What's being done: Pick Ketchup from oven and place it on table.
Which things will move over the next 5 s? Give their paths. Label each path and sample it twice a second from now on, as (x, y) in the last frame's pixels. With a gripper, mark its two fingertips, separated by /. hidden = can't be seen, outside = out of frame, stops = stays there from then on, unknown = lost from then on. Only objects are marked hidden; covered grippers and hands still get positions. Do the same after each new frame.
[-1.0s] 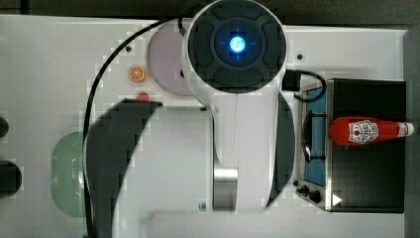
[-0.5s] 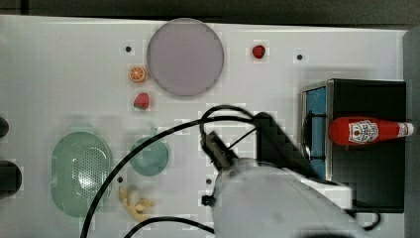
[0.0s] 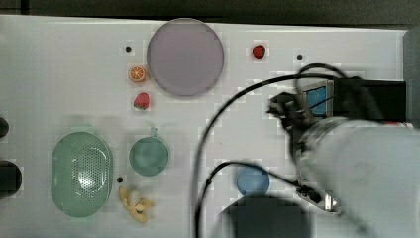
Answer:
red ketchup bottle: (369, 131) (369, 131) (369, 131) (369, 131) hidden hidden hidden (309, 93) (232, 103) (217, 112) (230, 120)
gripper: (301, 158)/(279, 113) (369, 163)/(365, 123) (394, 157)/(393, 121) (354, 146)/(354, 114) (351, 141)/(352, 113) (365, 141)/(366, 117) (380, 121)/(376, 92) (289, 99)/(273, 66) (198, 115)/(177, 94) (213, 139)/(197, 123) (223, 138)/(210, 121)

